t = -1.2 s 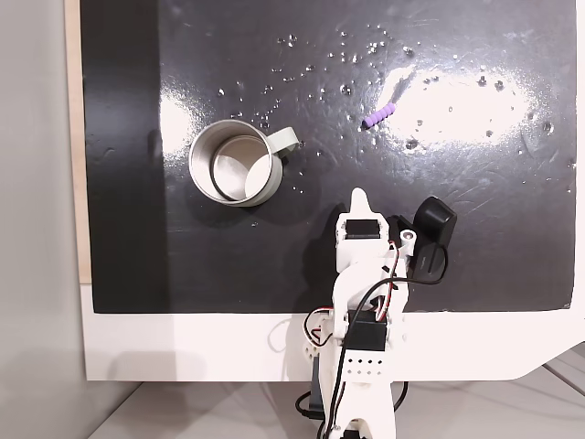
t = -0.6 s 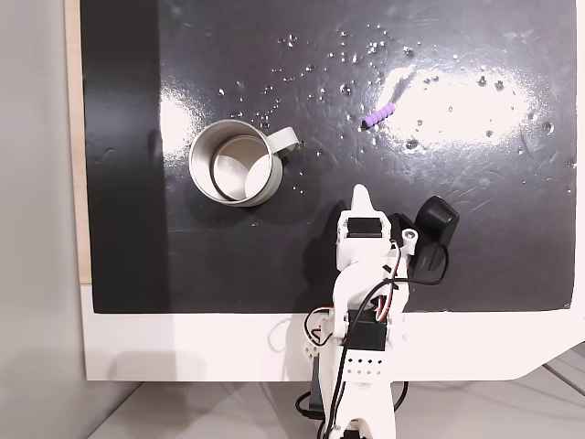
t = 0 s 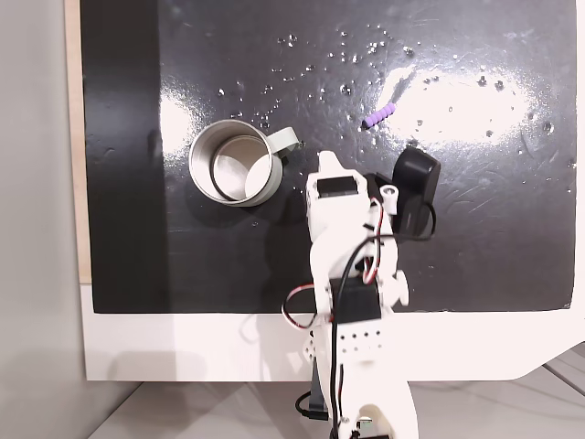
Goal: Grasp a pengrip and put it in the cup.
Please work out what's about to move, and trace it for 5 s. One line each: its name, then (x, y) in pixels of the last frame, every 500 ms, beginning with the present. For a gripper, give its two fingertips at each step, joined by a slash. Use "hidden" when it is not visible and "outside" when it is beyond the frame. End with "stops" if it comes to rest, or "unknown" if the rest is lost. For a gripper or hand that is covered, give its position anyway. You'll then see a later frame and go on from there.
gripper: (326, 159)/(326, 159) (331, 132)/(332, 131) (361, 129)/(368, 104) (373, 143)/(381, 102) (384, 130)/(381, 95) (393, 132)/(383, 103) (387, 124)/(380, 106) (375, 114)/(375, 113) (388, 87)/(387, 87) (360, 120)/(359, 120) (245, 165)/(245, 164)

